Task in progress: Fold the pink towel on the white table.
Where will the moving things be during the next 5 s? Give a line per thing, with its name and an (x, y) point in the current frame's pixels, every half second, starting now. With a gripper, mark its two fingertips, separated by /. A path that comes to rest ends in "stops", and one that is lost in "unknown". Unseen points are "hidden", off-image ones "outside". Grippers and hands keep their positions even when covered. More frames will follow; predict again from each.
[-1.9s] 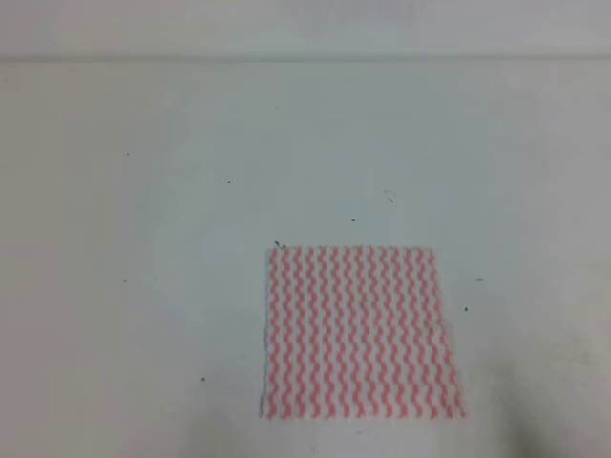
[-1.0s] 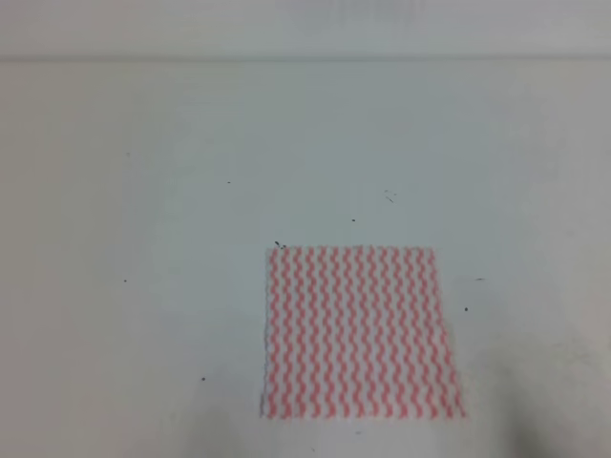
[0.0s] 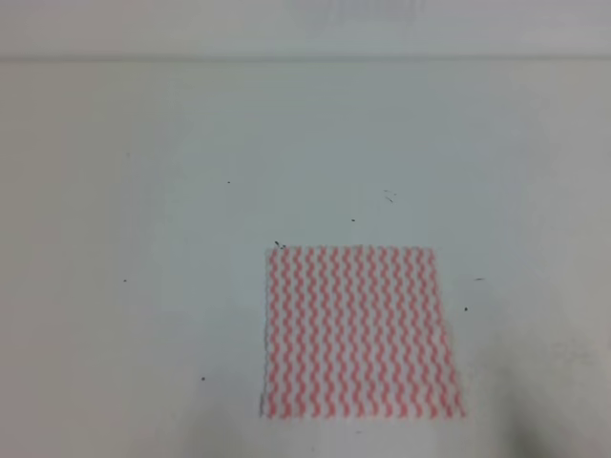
robot's left gripper: outside outside outside outside outside outside outside outside (28, 325)/(28, 325) (142, 317)/(143, 317) (200, 331)/(200, 332)
robot's right gripper: outside outside outside outside outside outside outside outside outside (553, 383)/(553, 383) (467, 390)/(467, 390)

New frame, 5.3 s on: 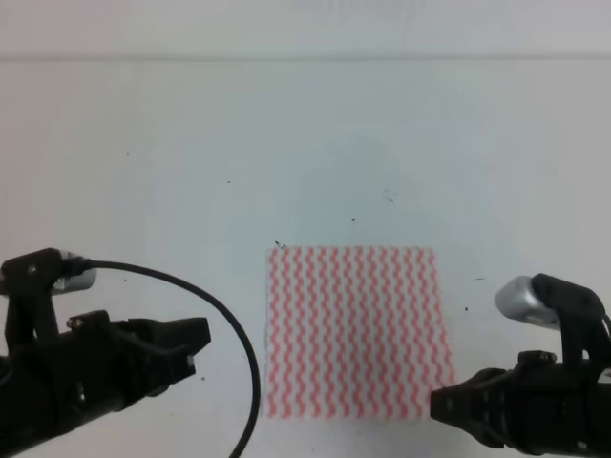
robot's left gripper: (206, 334)/(207, 334) (210, 341)/(211, 341) (212, 343)/(212, 343) (214, 345)/(214, 345) (215, 346)/(215, 346) (220, 350)/(220, 350) (225, 356)/(225, 356) stops
robot's right gripper: (439, 402)/(439, 402) (446, 405)/(466, 411) (437, 414)/(484, 430) (437, 421)/(484, 440) (437, 418)/(480, 436) (444, 421)/(478, 434) (452, 422)/(474, 431) (441, 405)/(468, 417) (434, 402)/(466, 415) (430, 420)/(461, 432) (436, 435)/(458, 442)

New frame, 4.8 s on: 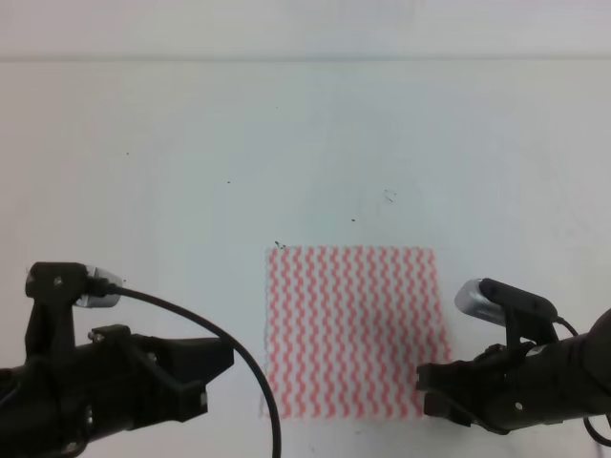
pink and white zigzag towel: (358, 332) (358, 332) (360, 340) (359, 336) (358, 330) (357, 325) (357, 323) (357, 323) (357, 322) (358, 322) (360, 317)
robot's left gripper: (226, 358)/(226, 358) (226, 357)/(226, 358) (221, 353)/(221, 353) (211, 344)/(212, 344) (216, 349)/(217, 350) (245, 364)/(265, 409) (258, 354)/(275, 439) (263, 364)/(271, 445) (262, 375)/(269, 438) (264, 398)/(266, 410) (278, 366)/(278, 367)
robot's right gripper: (433, 431)/(459, 440) (435, 431)/(456, 437) (442, 427)/(445, 428) (427, 384)/(427, 384) (420, 356)/(420, 356) (421, 343)/(421, 344) (421, 342)/(421, 342) (421, 343)/(421, 343) (421, 343)/(421, 343) (421, 343)/(422, 343) (421, 338)/(421, 338)

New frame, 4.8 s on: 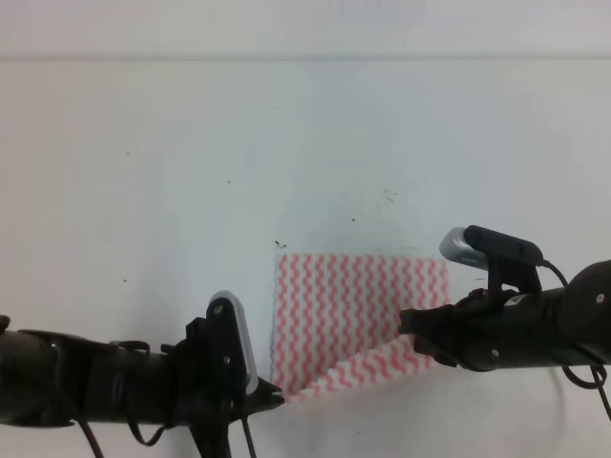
pink and white zigzag towel: (358, 322) (363, 309) (365, 306) (366, 304) (366, 303) (366, 299) (366, 296) stops
robot's left gripper: (274, 389)/(274, 391) (282, 334)/(283, 335) (285, 321)/(286, 322) (286, 307)/(286, 308) (289, 304)/(289, 305) (290, 287)/(290, 288) (288, 279)/(288, 280) (287, 288)/(288, 288) (291, 271)/(291, 272) (288, 270)/(288, 271) (286, 269)/(287, 270)
robot's right gripper: (421, 342)/(422, 342) (419, 327)/(419, 327) (431, 314)/(431, 314) (435, 307)/(435, 307) (428, 297)/(428, 297) (425, 293)/(425, 293) (426, 281)/(426, 281) (422, 282)/(422, 282) (418, 271)/(419, 271) (421, 271)/(421, 271) (422, 279)/(422, 279)

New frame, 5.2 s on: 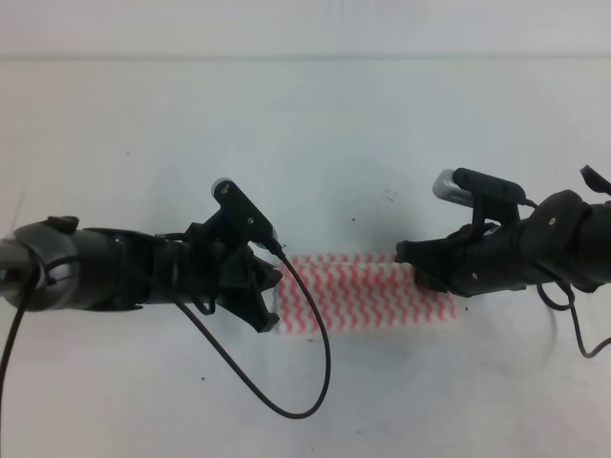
robot's left gripper: (286, 270)/(286, 270) (285, 270)/(286, 270) (279, 259)/(288, 271) (274, 203)/(293, 224) (316, 234)/(319, 237) (310, 266)/(310, 266) (333, 263)/(333, 264) (381, 300)/(382, 301) (385, 294)/(386, 295) stops
robot's right gripper: (422, 278)/(422, 278) (422, 279)/(422, 279) (422, 279)/(422, 279) (421, 279)/(421, 279) (421, 279)/(421, 279) (421, 281)/(421, 281) (420, 281)/(421, 281) (420, 281)/(420, 282) (419, 278)/(419, 278) (415, 265)/(415, 265) (418, 259)/(431, 264)

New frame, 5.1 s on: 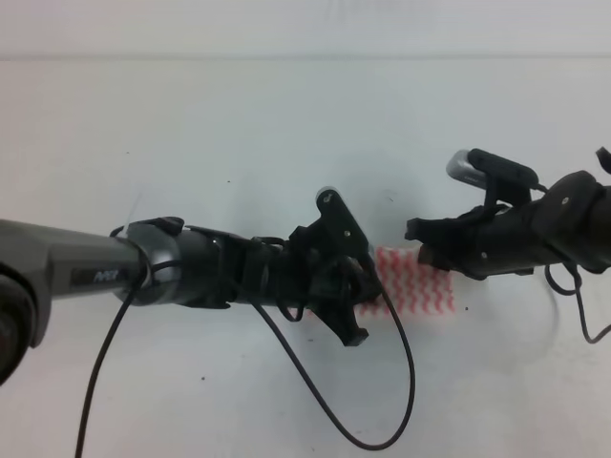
robot's left gripper: (385, 293)/(385, 294) (384, 293)/(384, 294) (365, 274)/(365, 274) (340, 260)/(341, 261) (344, 260)/(344, 260) (340, 248)/(340, 249) (342, 260)/(342, 260) (342, 263)/(343, 264) (343, 258)/(344, 258) (341, 256)/(341, 256) (326, 260)/(326, 260)
robot's right gripper: (419, 257)/(439, 264) (422, 237)/(458, 252) (405, 217)/(434, 227) (414, 237)/(418, 238) (418, 242)/(420, 243) (414, 243)/(414, 243) (419, 274)/(420, 274) (430, 314)/(431, 314) (432, 303)/(432, 303) (436, 312)/(436, 312) (434, 283)/(434, 283)

